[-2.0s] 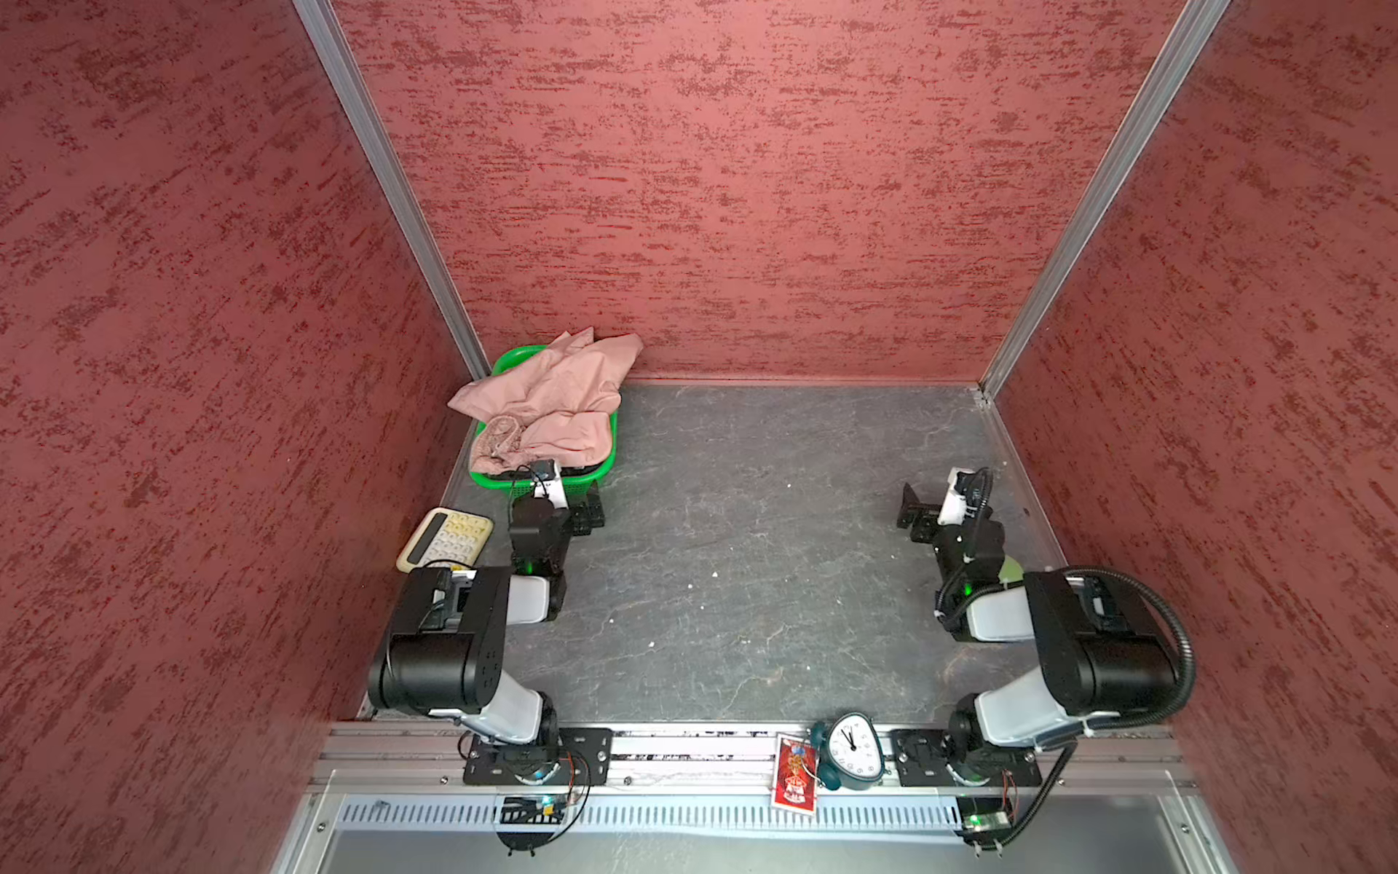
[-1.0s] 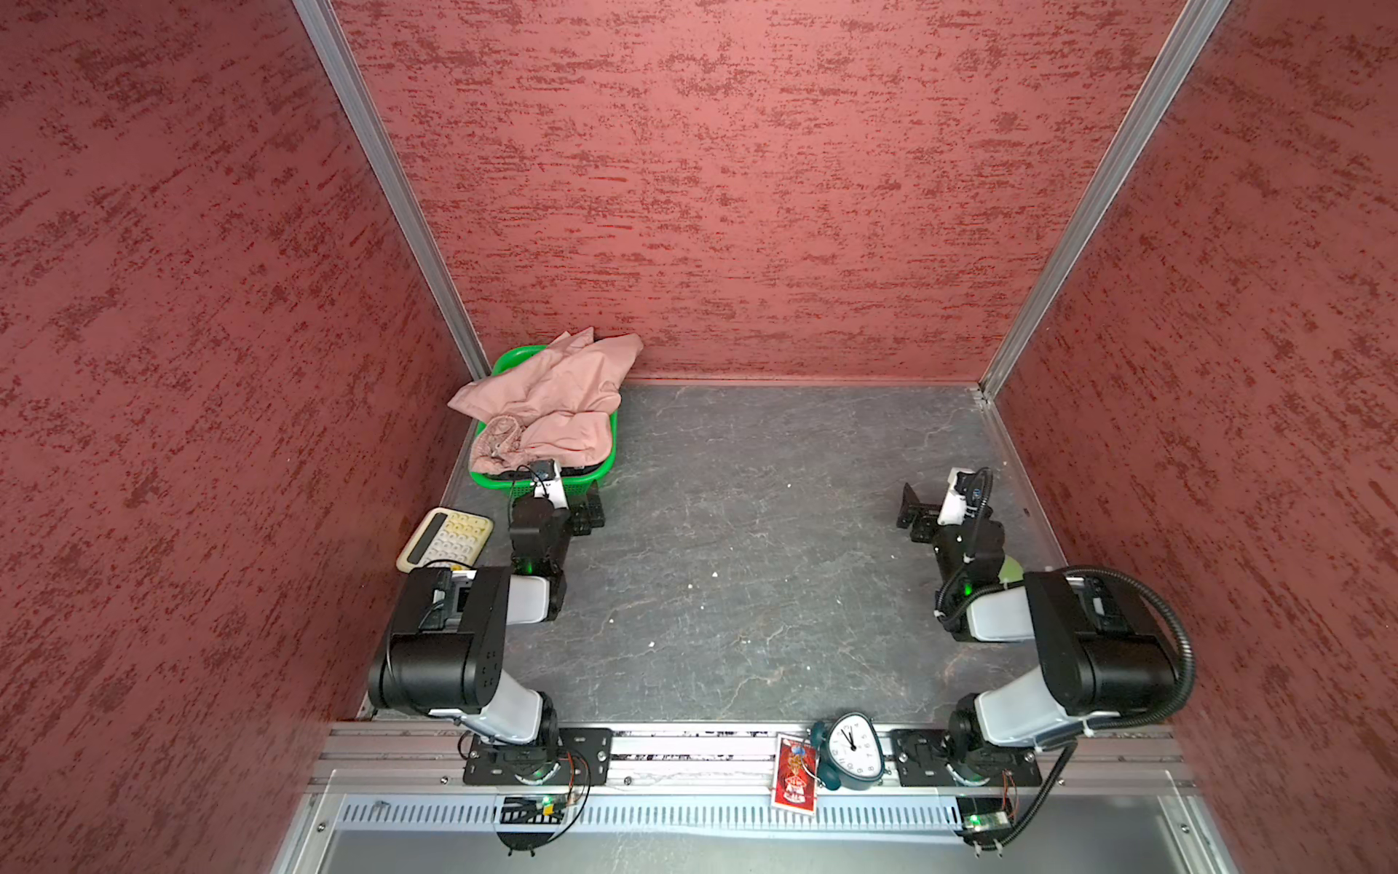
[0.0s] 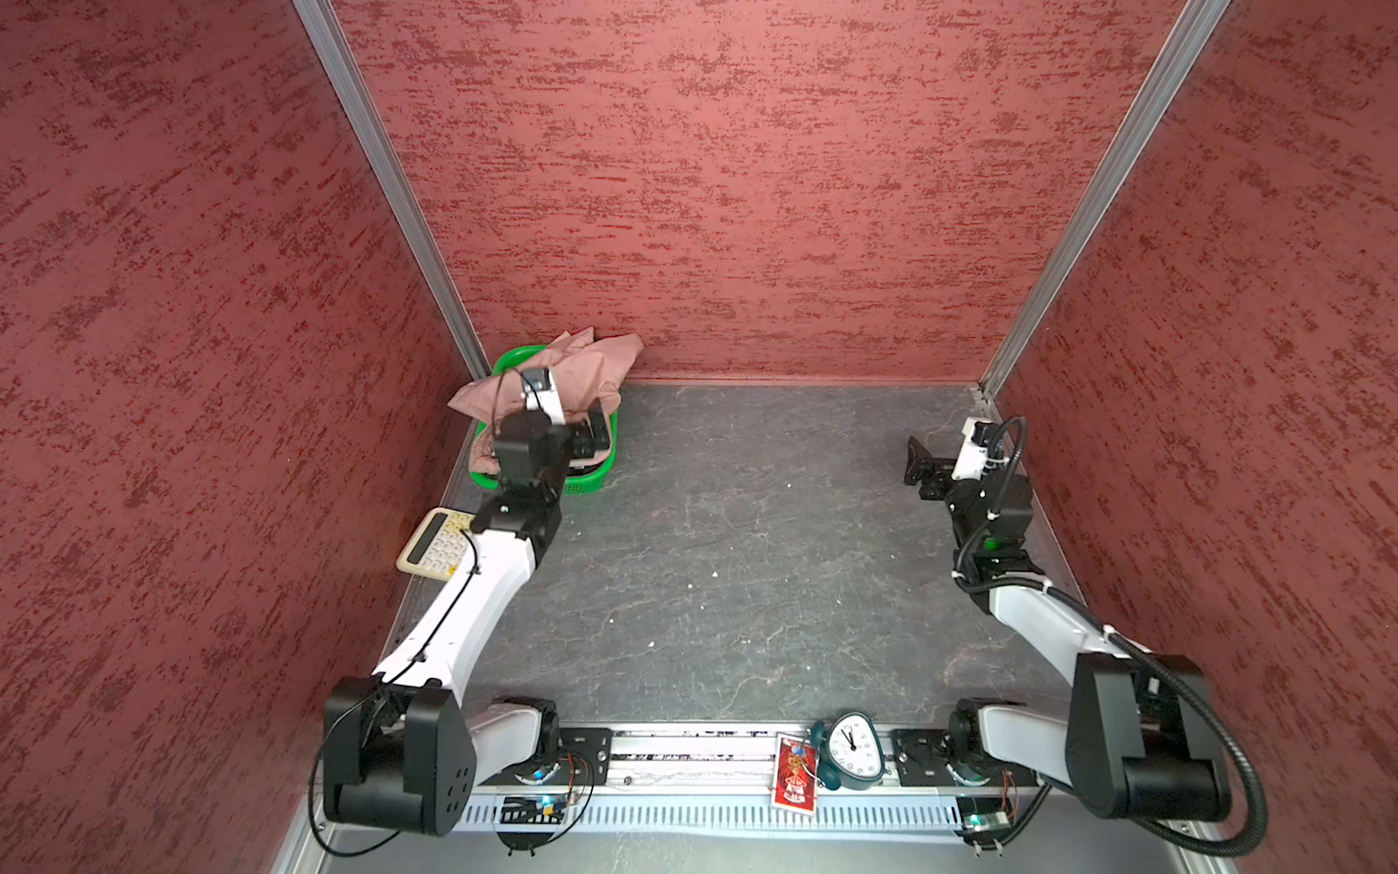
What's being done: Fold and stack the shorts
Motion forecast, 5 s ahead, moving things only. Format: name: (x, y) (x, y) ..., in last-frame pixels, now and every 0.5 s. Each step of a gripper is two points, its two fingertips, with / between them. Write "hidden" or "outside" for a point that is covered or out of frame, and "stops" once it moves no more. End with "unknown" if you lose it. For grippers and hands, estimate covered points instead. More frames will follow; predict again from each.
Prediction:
pink drawstring shorts: (548, 404) (548, 404) (549, 404) (554, 399) (587, 383) (722, 439) (749, 496) (743, 500) (736, 503) (755, 509) (777, 506)
robot's left gripper: (537, 405)/(596, 400) (533, 401)/(587, 400) (551, 438)/(586, 436) (563, 419)/(564, 419) (612, 289)/(613, 289) (731, 310)/(732, 311) (635, 425)/(655, 424) (608, 442)/(658, 435) (614, 527)/(665, 518) (613, 537)/(664, 531) (658, 566)/(705, 577)
robot's right gripper: (910, 439)/(962, 442) (808, 479)/(848, 465) (803, 488)/(842, 475) (805, 488)/(846, 477) (800, 481)/(839, 471) (808, 468)/(850, 456) (819, 482)/(859, 472) (752, 545)/(783, 521) (787, 521)/(807, 509) (824, 443)/(826, 443) (853, 438)/(854, 437)

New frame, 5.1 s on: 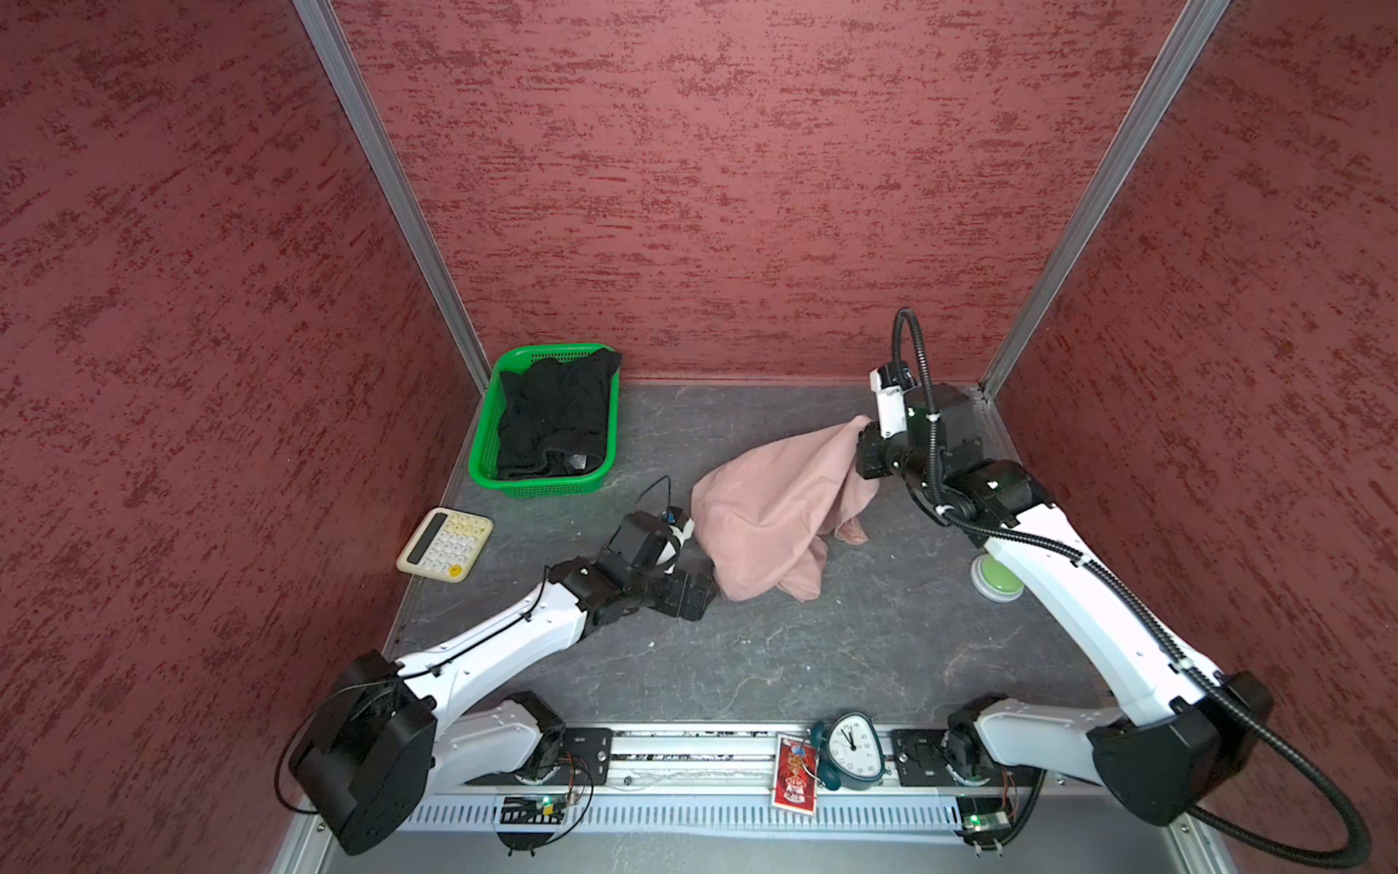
pink drawstring shorts: (780, 505) (782, 498) (786, 497) (794, 486) (811, 482) (841, 495) (805, 503) (753, 503) (743, 506) stops
robot's left gripper: (667, 577)/(715, 593) (710, 589)/(757, 617) (702, 570)/(722, 577) (690, 512)/(692, 513) (655, 416)/(658, 418) (692, 405)/(695, 407) (636, 408)/(638, 408) (648, 414)/(650, 414) (606, 379)/(655, 385) (587, 512)/(639, 505) (591, 529)/(639, 515)
robot's right gripper: (859, 431)/(860, 430) (849, 417)/(851, 417) (854, 424)/(855, 424) (882, 418)/(884, 418) (951, 389)/(953, 388) (1068, 381)/(1071, 381) (913, 376)/(914, 376) (846, 385)/(852, 382) (851, 380)/(887, 378) (862, 550)/(895, 559) (853, 564)/(877, 574)

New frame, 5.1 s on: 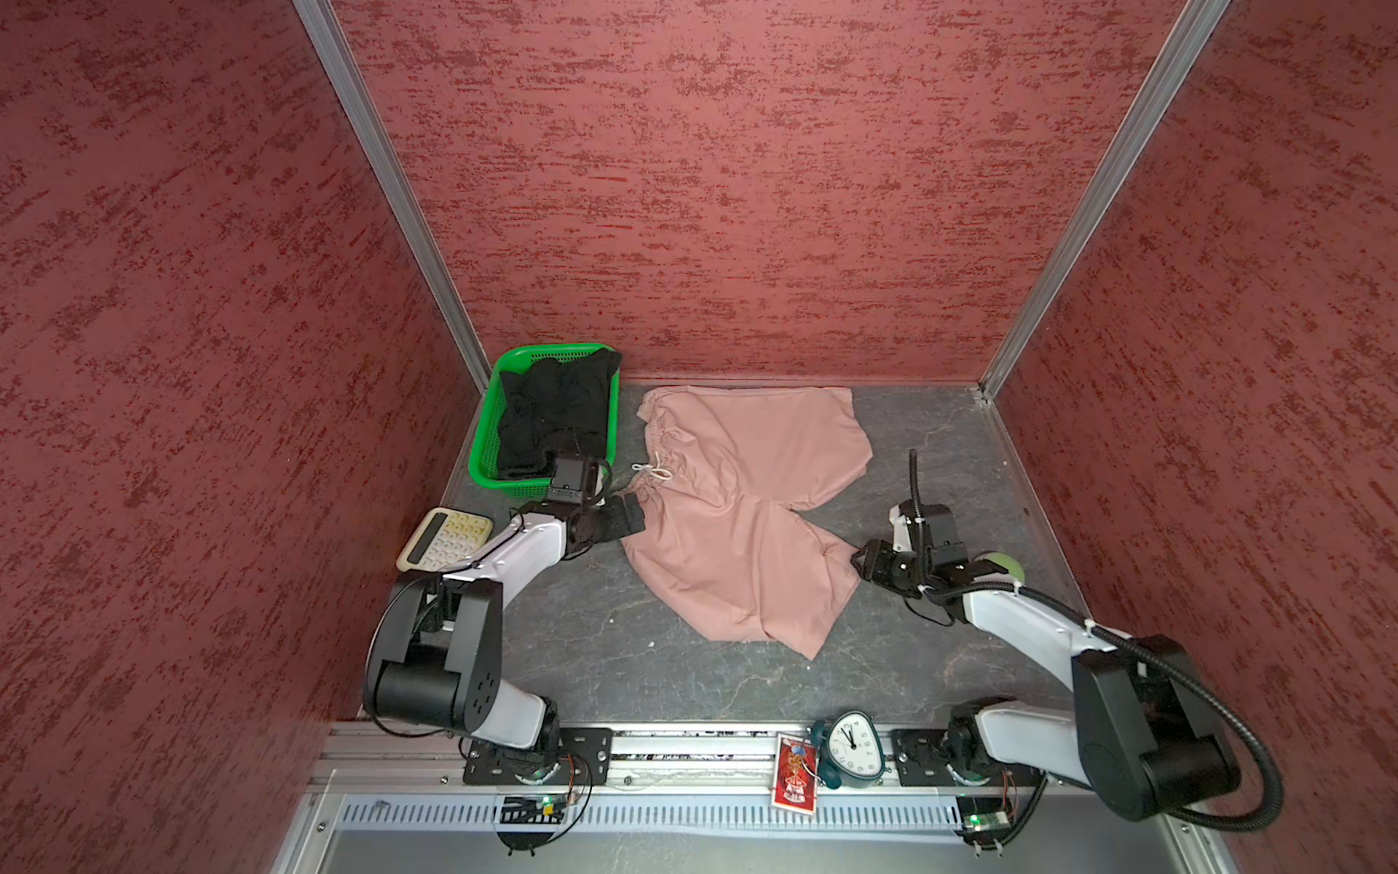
robot's left gripper: (595, 530)/(642, 515) (616, 523)/(641, 512) (630, 517)/(631, 516) (632, 532)/(633, 532) (623, 531)/(634, 527) (621, 538)/(632, 535) (604, 563)/(637, 552) (588, 560)/(635, 539) (585, 555)/(633, 537) (591, 555)/(638, 535) (610, 557)/(649, 533)
robot's right gripper: (851, 559)/(873, 569) (866, 531)/(867, 532) (874, 474)/(875, 475) (863, 497)/(896, 502) (855, 572)/(891, 586) (863, 625)/(864, 626) (874, 607)/(904, 625) (817, 612)/(851, 607) (824, 657)/(863, 641) (846, 661)/(883, 648) (863, 653)/(867, 652)

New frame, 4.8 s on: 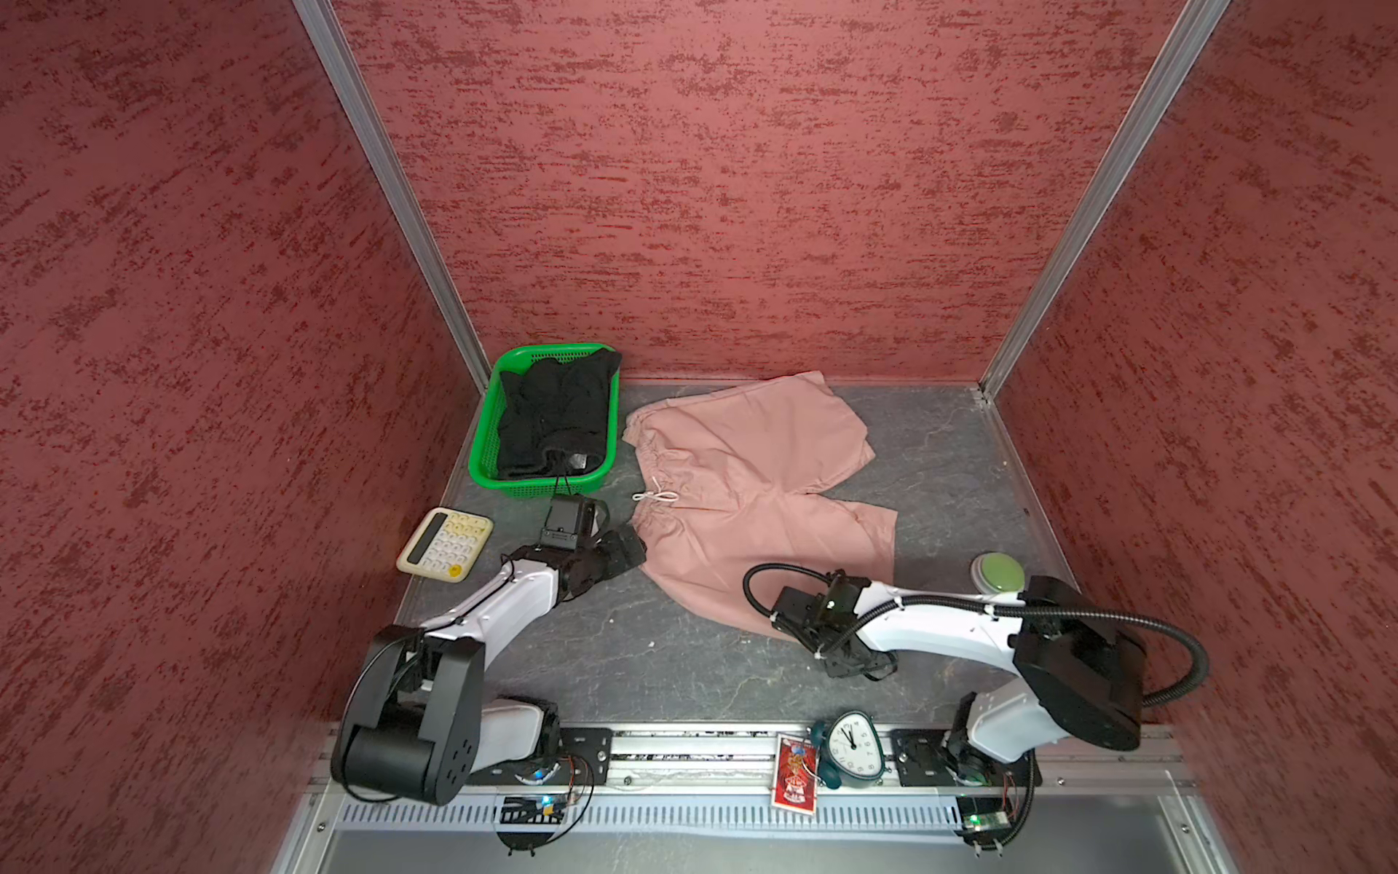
pink drawstring shorts: (760, 511) (760, 509) (758, 501) (742, 490) (738, 504) (740, 521) stops
robot's left gripper: (601, 570)/(644, 547) (623, 547)/(646, 531) (633, 534)/(633, 534) (614, 527)/(615, 527) (613, 540)/(618, 539) (589, 597)/(640, 576) (622, 612)/(641, 593) (632, 619)/(648, 606) (622, 626)/(642, 612) (625, 625)/(640, 614) (638, 618)/(643, 613)
robot's right gripper: (862, 656)/(871, 654) (862, 650)/(864, 650) (867, 627)/(868, 627) (875, 585)/(876, 585) (898, 566)/(899, 566) stops

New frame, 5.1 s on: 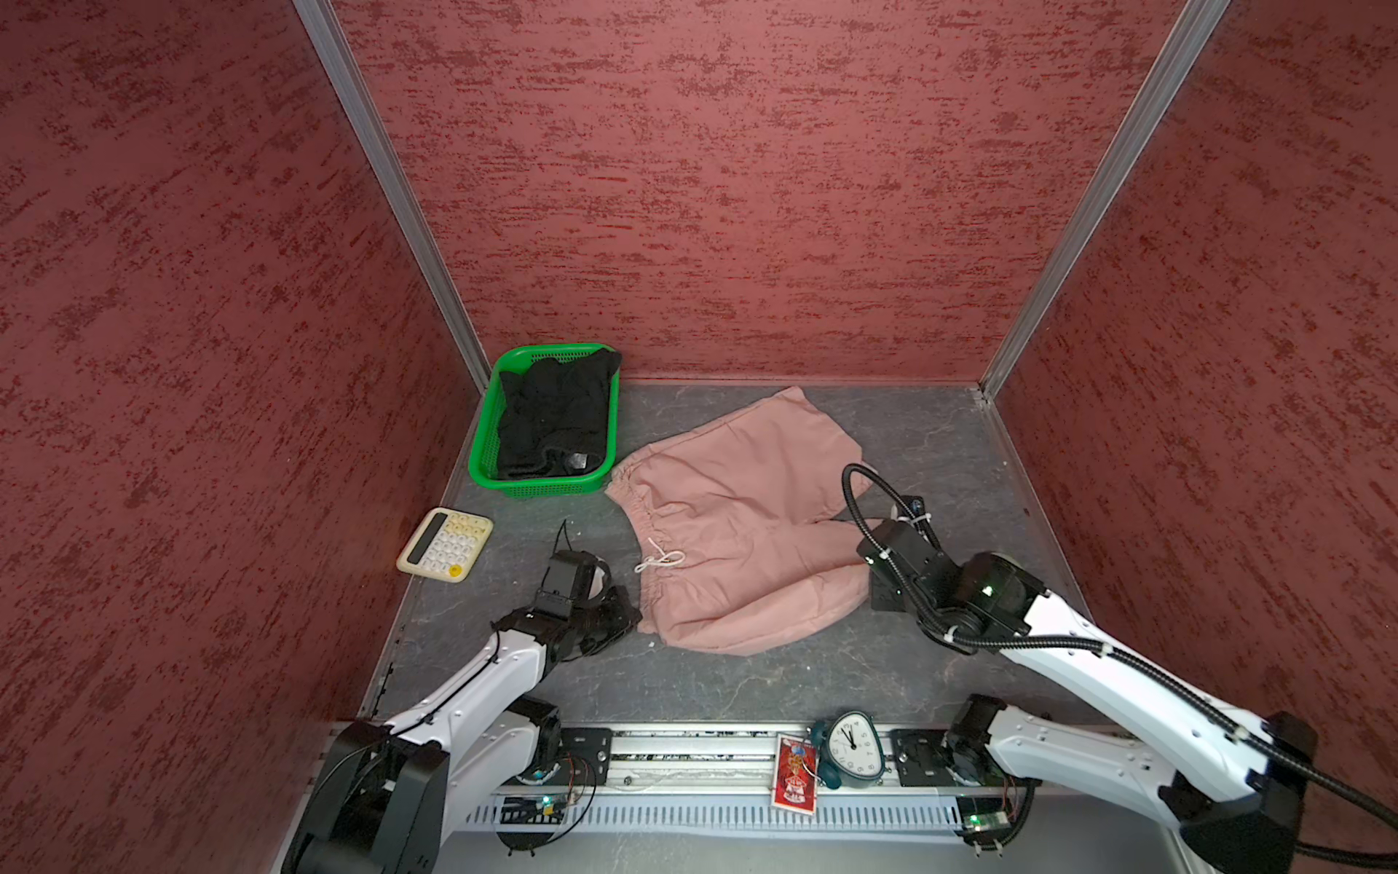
pink drawstring shorts: (741, 524) (746, 519) (747, 511) (769, 544) (747, 551) (743, 529) (739, 507) (767, 522) (773, 551) (751, 556) (745, 557)
robot's left gripper: (640, 617)/(641, 617) (637, 598)/(637, 598) (622, 542)/(622, 542) (612, 552)/(613, 551) (600, 573)/(601, 573) (593, 562)/(594, 562) (595, 547)/(596, 546) (604, 561)/(604, 560) (596, 567)/(597, 567) (587, 558)/(588, 557) (585, 563)/(586, 562)
robot's right gripper: (890, 572)/(892, 572) (901, 567)/(902, 567) (925, 516)/(926, 516) (927, 454)/(929, 454) (875, 442)/(876, 441) (834, 424)/(835, 423) (910, 423)/(911, 423) (966, 461)/(968, 461) (913, 444)/(915, 444) (862, 434)/(863, 433) (828, 445)/(829, 444)

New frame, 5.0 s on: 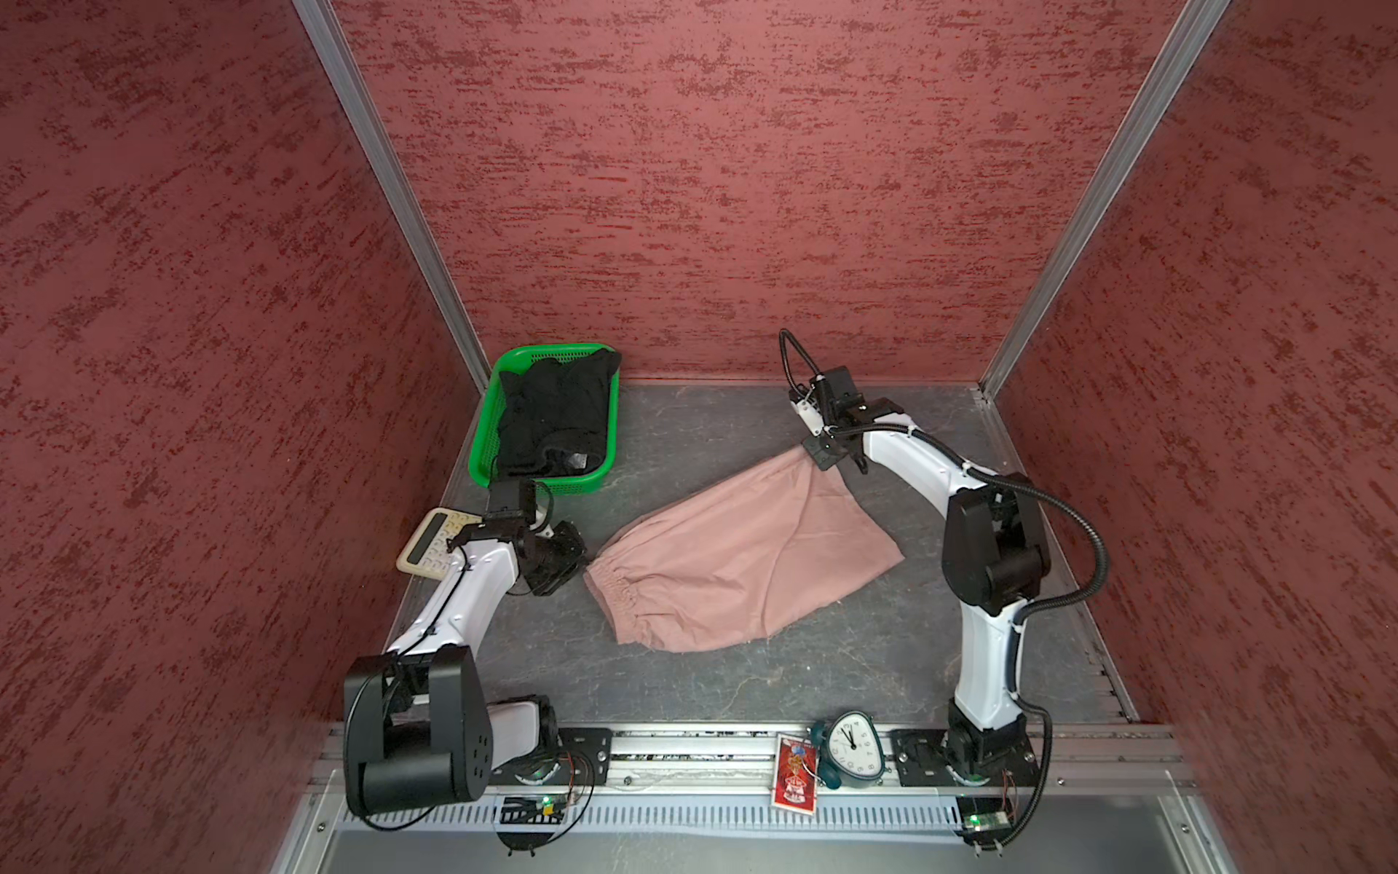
pink drawstring shorts: (745, 557) (741, 555) (741, 555) (742, 555) (744, 555) (767, 557) (768, 557) (775, 557) stops
robot's left gripper: (585, 563)/(586, 562) (549, 577)/(588, 539) (641, 508)/(686, 494) (625, 572)/(669, 551) (620, 572)/(662, 551) (659, 480)/(702, 473) (619, 542)/(664, 524) (612, 548)/(657, 528) (600, 524)/(647, 506) (523, 479)/(581, 462) (490, 488)/(554, 468)
robot's right gripper: (828, 445)/(829, 444) (809, 441)/(842, 424) (796, 474)/(810, 473) (800, 511)/(817, 513) (826, 525)/(844, 531) (876, 514)/(896, 523) (799, 500)/(810, 501) (849, 512)/(860, 517) (813, 495)/(831, 495) (689, 591)/(711, 551) (661, 635)/(675, 582)

